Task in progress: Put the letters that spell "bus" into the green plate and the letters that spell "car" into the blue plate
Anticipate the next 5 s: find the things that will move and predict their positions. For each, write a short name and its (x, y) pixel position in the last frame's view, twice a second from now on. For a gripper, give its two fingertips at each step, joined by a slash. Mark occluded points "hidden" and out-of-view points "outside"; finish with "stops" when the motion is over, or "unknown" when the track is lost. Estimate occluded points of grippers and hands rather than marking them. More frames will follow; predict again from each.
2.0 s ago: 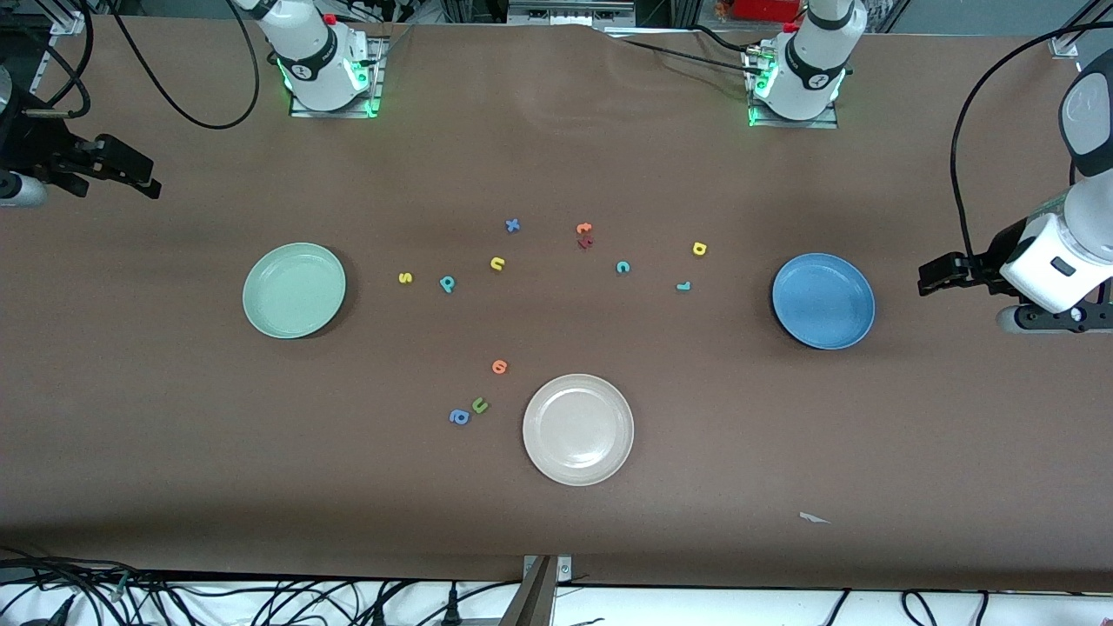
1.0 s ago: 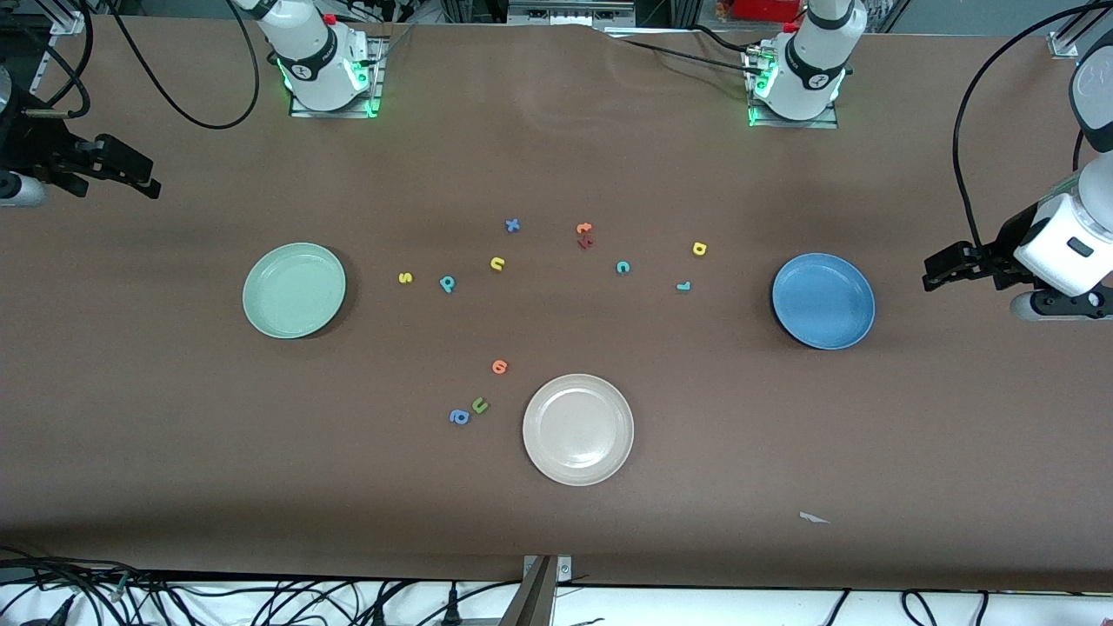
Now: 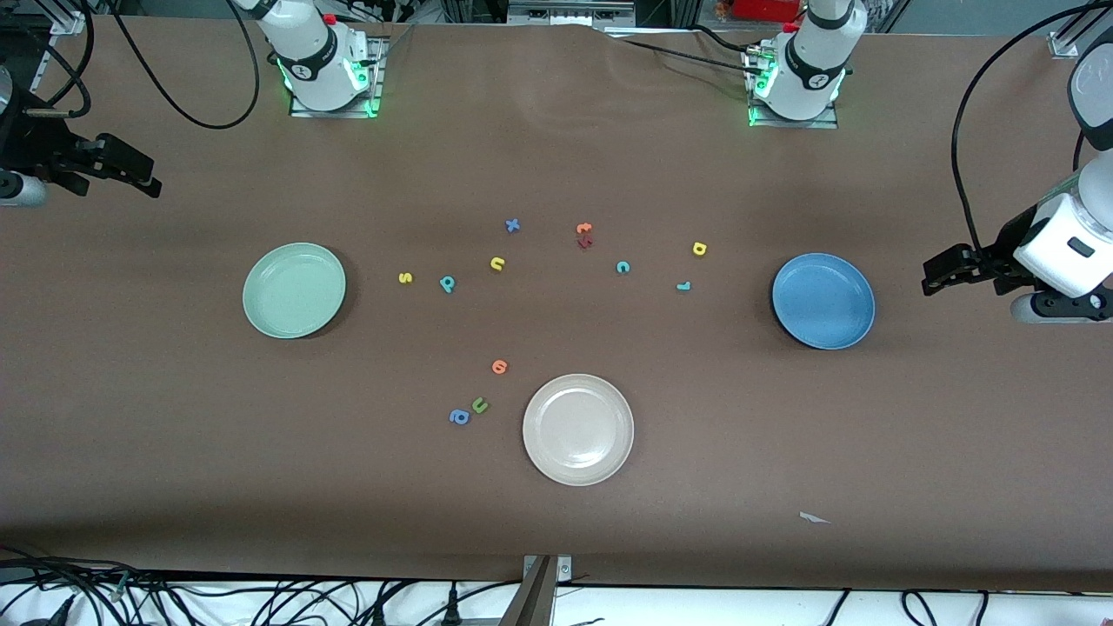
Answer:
robot's right gripper: (89, 190)/(156, 191) (88, 189)/(155, 191) (109, 190)/(177, 189) (110, 188)/(178, 186) stops

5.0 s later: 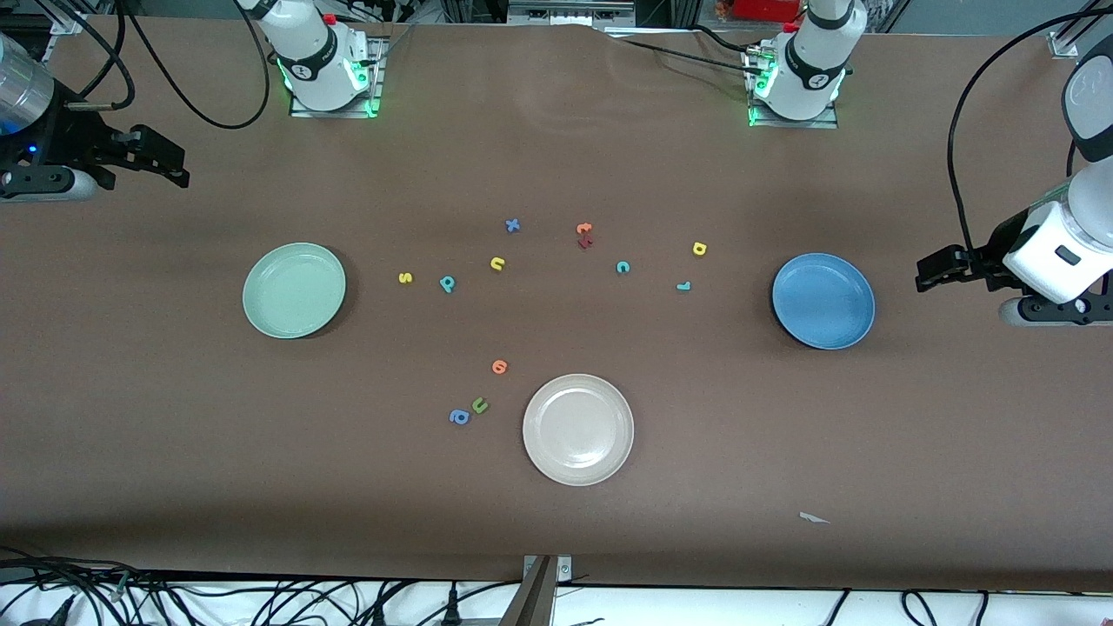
yellow letter s: (405, 278) (405, 278) (405, 278) (405, 278) (405, 278) (405, 278) (405, 278) (405, 278) (404, 278) (370, 281) (301, 291)
robot's left gripper: (920, 285)/(986, 284) (920, 285)/(985, 284) (919, 284)/(984, 284) (913, 287)/(977, 286) (910, 288)/(974, 288) (901, 289)/(963, 289) (849, 295)/(905, 294) (752, 298)/(804, 289) (694, 280)/(740, 269) (689, 258)/(730, 250) (688, 256)/(724, 248)
robot's right gripper: (116, 183)/(184, 182) (135, 190)/(200, 188) (221, 248)/(279, 248) (320, 269)/(369, 273) (359, 276)/(401, 281) (381, 277)/(409, 280) (388, 277)/(415, 279) (391, 278)/(417, 280) (399, 279)/(411, 280) (362, 280)/(376, 280) (292, 292)/(306, 291)

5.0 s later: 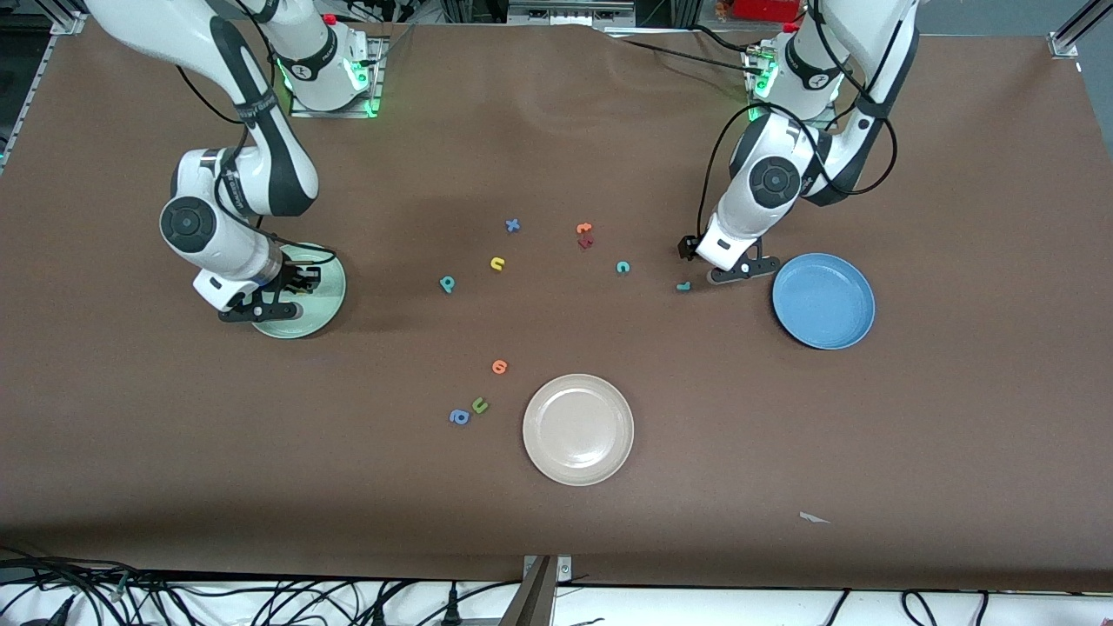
robot's left gripper: (688, 256)/(725, 249) (687, 254)/(721, 247) (685, 252)/(715, 245) (686, 252)/(711, 247) (691, 251)/(705, 248) (695, 260)/(709, 257) (758, 274)/(773, 272) (815, 283)/(830, 282) (816, 296)/(836, 295) (786, 292)/(831, 287) (710, 284)/(753, 274)
robot's right gripper: (293, 290)/(307, 290) (276, 299)/(314, 295) (355, 281)/(398, 286) (430, 278)/(456, 286) (432, 281)/(456, 290) (435, 281)/(452, 288) (433, 284)/(446, 289) (339, 284)/(355, 286) (292, 272)/(307, 273) (277, 267)/(306, 270) (339, 271)/(384, 283)

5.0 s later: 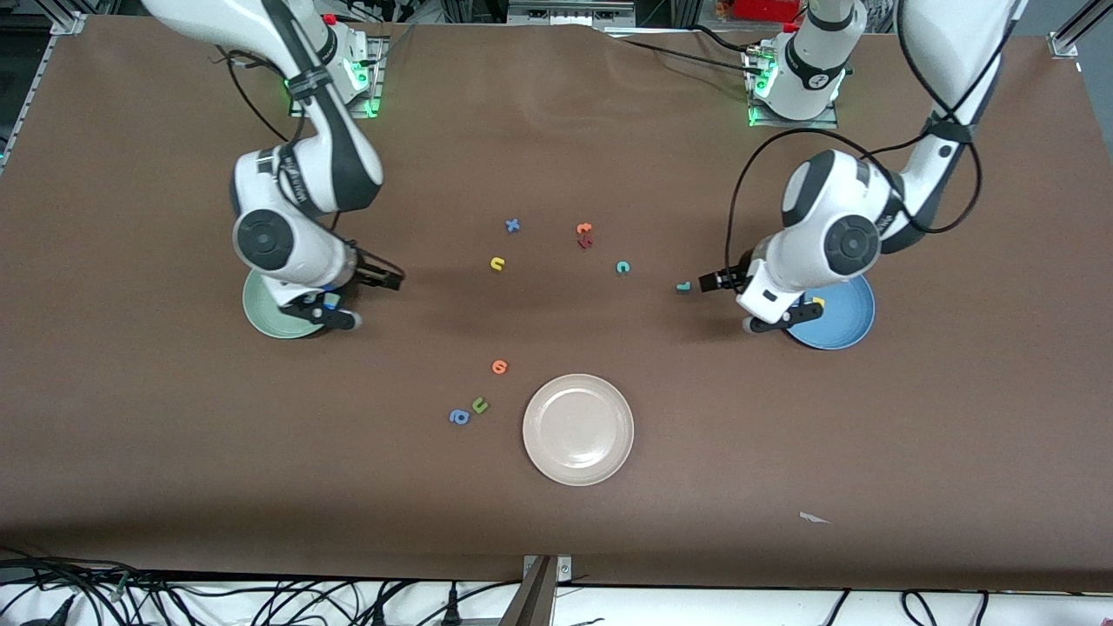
yellow letter u: (497, 263) (497, 263) (497, 263) hidden hidden hidden hidden hidden hidden (320, 273) (320, 273)
robot's left gripper: (706, 284)/(750, 274) (666, 286)/(702, 274) (664, 292)/(698, 279) (669, 293)/(701, 284) (665, 291)/(697, 283) (666, 291)/(692, 284) (669, 290)/(688, 285) (671, 290)/(684, 286) (672, 290)/(685, 287) (704, 295)/(717, 291) (771, 292)/(786, 291)
robot's right gripper: (345, 271)/(389, 283) (440, 266)/(466, 283) (478, 262)/(499, 281) (490, 258)/(509, 275) (491, 260)/(504, 272) (463, 264)/(474, 272) (323, 272)/(337, 275) (306, 268)/(319, 270) (297, 273)/(329, 278) (266, 279)/(314, 283) (197, 263)/(259, 263)

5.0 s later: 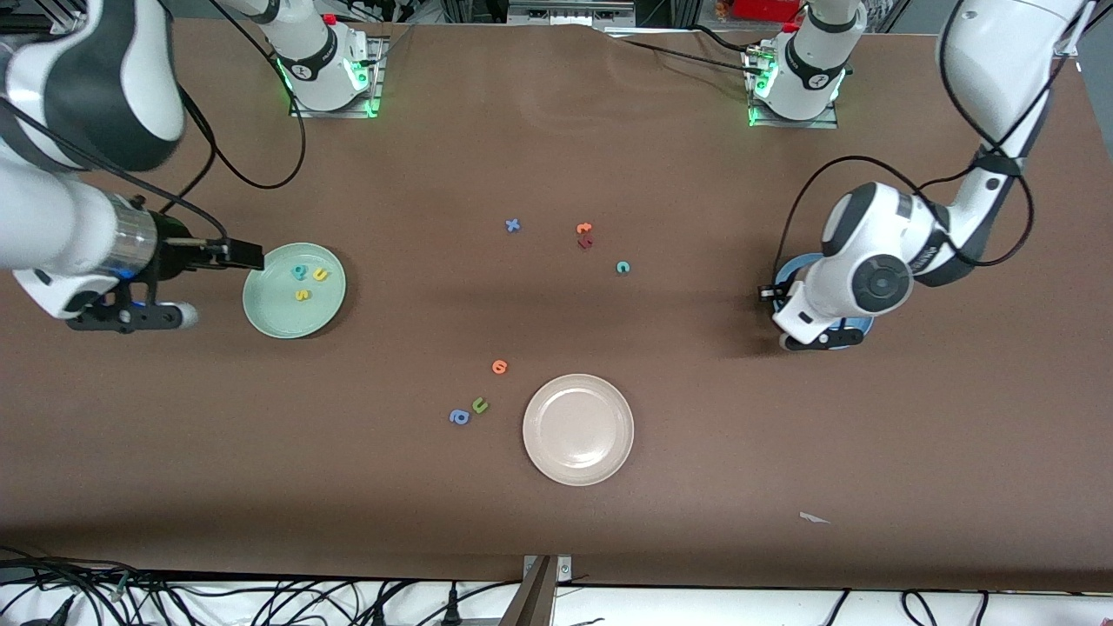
robot's left gripper: (774, 292)/(789, 290) (808, 277)/(822, 277) (779, 278)/(820, 277) (691, 276)/(735, 265) (625, 272)/(664, 256) (613, 280)/(650, 261) (609, 276)/(640, 260) (609, 276)/(637, 262) (612, 276)/(629, 267) (615, 275)/(626, 270) (655, 305)/(666, 299)
robot's right gripper: (195, 262)/(256, 261) (184, 260)/(247, 265) (92, 189)/(160, 200) (93, 211)/(158, 220) stops

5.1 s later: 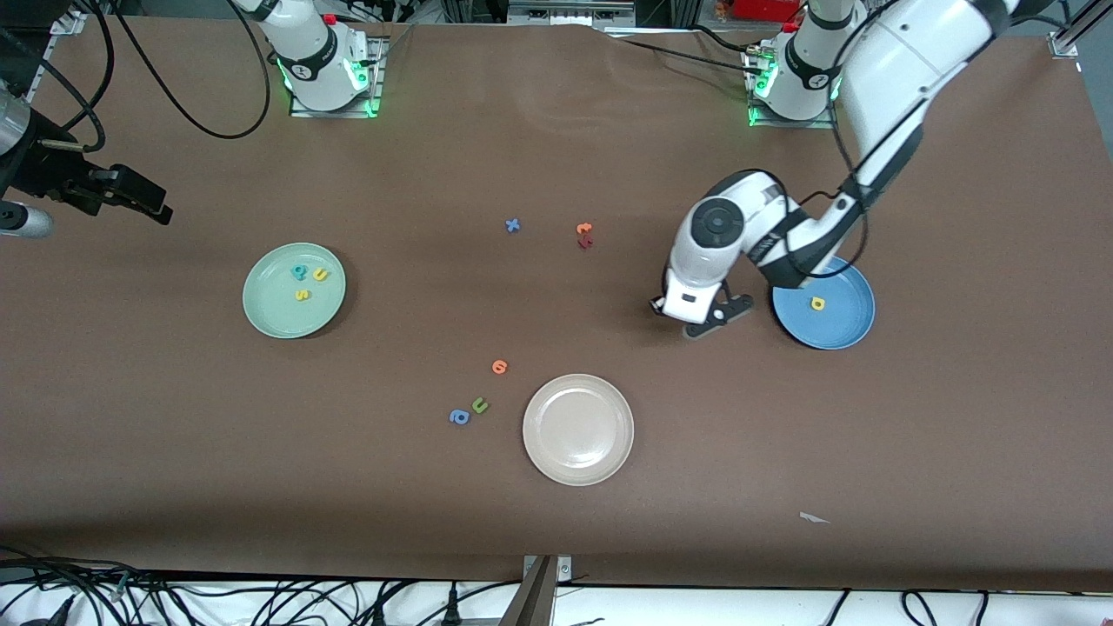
robot's left gripper: (671, 310)/(682, 304) (774, 315)/(788, 311) (825, 296)/(839, 294) (821, 292)/(840, 290) (812, 294)/(854, 289) (815, 302)/(863, 296) (853, 301)/(907, 295) (878, 295)/(934, 287) (879, 302)/(936, 294) (895, 304)/(953, 293) (896, 303)/(953, 292)

